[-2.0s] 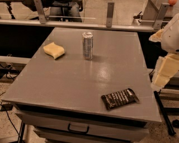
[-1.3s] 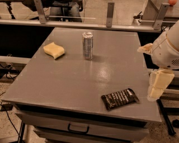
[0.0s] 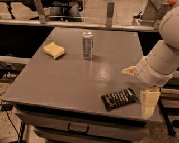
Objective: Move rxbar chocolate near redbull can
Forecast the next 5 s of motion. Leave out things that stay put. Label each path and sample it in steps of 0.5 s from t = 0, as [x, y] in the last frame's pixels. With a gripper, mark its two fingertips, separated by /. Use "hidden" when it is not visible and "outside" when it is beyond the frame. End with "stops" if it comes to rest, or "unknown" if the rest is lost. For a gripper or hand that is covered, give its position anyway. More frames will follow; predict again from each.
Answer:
black RXBAR chocolate bar: [120, 99] [120, 99] [119, 100] [117, 98] [113, 92] stops
robot gripper: [123, 72]/[146, 118] [122, 79]/[140, 115] [124, 88]/[133, 107] [126, 93]/[130, 103] [128, 96]/[129, 99] [128, 94]/[129, 96] [128, 87]/[129, 90] [120, 66]/[138, 103] [115, 64]/[135, 107] [111, 69]/[127, 109] [109, 74]/[122, 107]

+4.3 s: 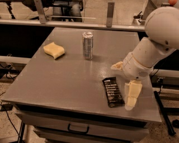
black RXBAR chocolate bar: [113, 92] [113, 92] [112, 91] [111, 90] [110, 88] [111, 83] [113, 74] [115, 63] [117, 51] [112, 53] [106, 54]
robot gripper: [111, 68]/[128, 109] [110, 73]/[123, 108] [109, 77]/[118, 103] [108, 78]/[115, 99] [107, 77]/[113, 97] [108, 72]/[115, 91] [110, 64]/[116, 82] [114, 53]/[118, 71] [117, 43]/[119, 59] [112, 46]/[113, 60] [107, 48]/[107, 61]

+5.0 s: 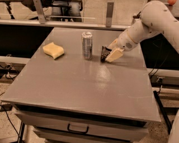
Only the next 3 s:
robot gripper: [107, 48]/[107, 61] [106, 46]/[107, 64] [104, 44]/[107, 67] [104, 42]/[108, 69] [104, 40]/[112, 67] [111, 34]/[119, 63] [118, 28]/[126, 60]

